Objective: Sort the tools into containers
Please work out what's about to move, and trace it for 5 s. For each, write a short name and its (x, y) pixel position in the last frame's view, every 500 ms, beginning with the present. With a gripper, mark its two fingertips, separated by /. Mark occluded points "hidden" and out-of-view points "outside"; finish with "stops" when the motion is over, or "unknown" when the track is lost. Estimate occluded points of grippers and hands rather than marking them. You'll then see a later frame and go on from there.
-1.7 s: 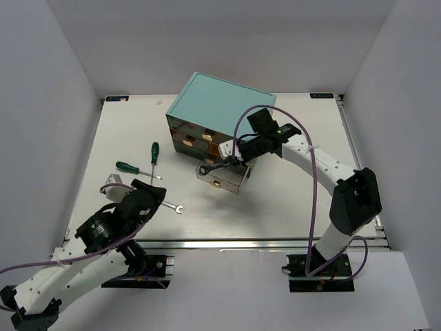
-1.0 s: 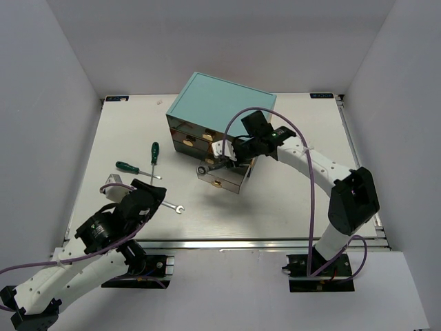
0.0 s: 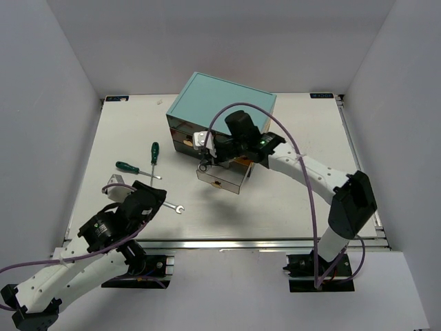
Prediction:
small silver wrench: (165, 203) (165, 203) (165, 203) (165, 203) (165, 203) (165, 203) (164, 201) (161, 205) (157, 207) (160, 201) (192, 165)
robot's left gripper: (156, 202)/(164, 191) (157, 202)/(165, 192) (162, 199)/(165, 196) (156, 200)/(165, 187) (162, 206)/(171, 196) (162, 210)/(169, 201) (164, 206)/(168, 201) (165, 206)/(166, 204) (160, 211)/(161, 209) (160, 207)/(161, 205) (195, 170)/(197, 167)
robot's right gripper: (200, 164)/(200, 164) (196, 165)/(196, 165) (196, 166)/(198, 143) (224, 149)/(227, 140) (239, 151)/(242, 142) (242, 152)/(246, 143) (246, 150)/(250, 141) (248, 148)/(252, 140) (249, 147)/(253, 139) stops

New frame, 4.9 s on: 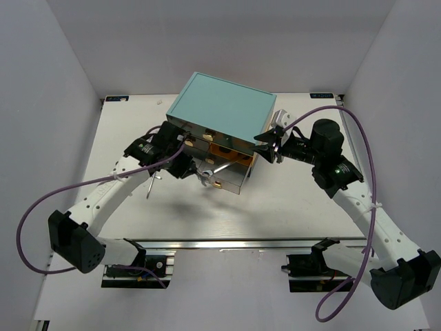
small silver wrench: (190, 166) (207, 158) (219, 156) (220, 167) (220, 167) (220, 167) (220, 167) (221, 164) (222, 163) (224, 163) (225, 169)
robot's left gripper: (193, 171)/(195, 169) (211, 163)/(213, 161) (222, 159)/(224, 157) (222, 165)/(233, 155) (184, 164)/(184, 164) (161, 186)/(161, 186) (156, 190)/(156, 190) (153, 191)/(153, 191) stops
robot's right gripper: (250, 146)/(254, 137) (253, 145)/(257, 137) (257, 146)/(261, 138) (258, 148)/(262, 138) (242, 157)/(244, 150) (218, 166)/(220, 160) (211, 161)/(215, 154) (210, 160)/(212, 156) (214, 156)/(216, 153) (214, 156)/(216, 154) (216, 167)/(215, 164)

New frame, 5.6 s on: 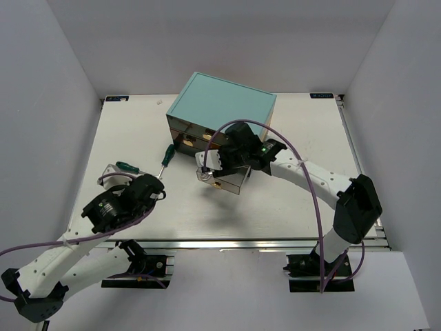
small clear drawer: (225, 174) (225, 174) (227, 166) (230, 157) (231, 154) stops
wide clear drawer: (211, 158) (211, 158) (211, 158) (211, 158) (211, 158) (211, 158) (211, 158) (210, 161) (206, 171) stops
robot's left gripper: (154, 191)/(154, 191) (161, 192)/(161, 192) (163, 195)/(173, 185) (184, 178)/(186, 177) (199, 176)/(205, 170) (212, 172)/(219, 164) (211, 164)/(214, 159) (207, 171)/(207, 170) (193, 186)/(202, 178) (152, 166)/(158, 160) (148, 156)/(158, 149)
robot's right gripper: (217, 169)/(215, 158) (210, 178)/(210, 178) (217, 182)/(217, 182) (224, 157)/(224, 157) (228, 155)/(228, 155) (240, 181)/(242, 162) (246, 178)/(250, 160) stops

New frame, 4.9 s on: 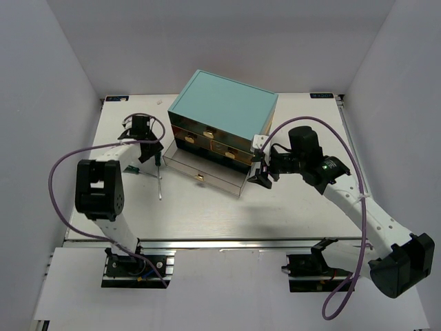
long green-handled screwdriver: (159, 171) (158, 170) (145, 173) (174, 175) (197, 159) (207, 161) (216, 161) (221, 159) stops
short green-handled screwdriver: (137, 170) (137, 170) (137, 171) (137, 171) (137, 171) (137, 171) (137, 171) (137, 171) (134, 167) (140, 171) (172, 154)
robot's left gripper: (148, 157)/(158, 150) (151, 157)/(156, 154) (135, 155)/(140, 151) (165, 162)/(167, 156) (180, 147)/(181, 140) (182, 150)/(183, 139) (143, 139)/(143, 139) (123, 182)/(134, 169) (123, 170)/(132, 160) (134, 172)/(136, 168) (170, 148)/(172, 144)

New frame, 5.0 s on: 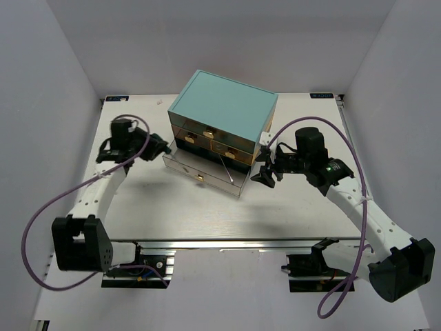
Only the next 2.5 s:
short green-handled screwdriver: (171, 154) (194, 155) (208, 155) (209, 152) hidden hidden
wide clear drawer: (207, 170) (207, 170) (207, 169) (210, 163) (212, 157) (212, 157)
robot's left gripper: (164, 148)/(167, 144) (196, 154)/(201, 143) (182, 134)/(183, 133) (156, 194)/(162, 184) (171, 195)/(177, 184) (171, 184)/(183, 170)
robot's right gripper: (250, 177)/(255, 160) (253, 167)/(254, 166) (224, 193)/(224, 193) (219, 174)/(219, 174) (225, 161)/(225, 161) (223, 166)/(233, 144)

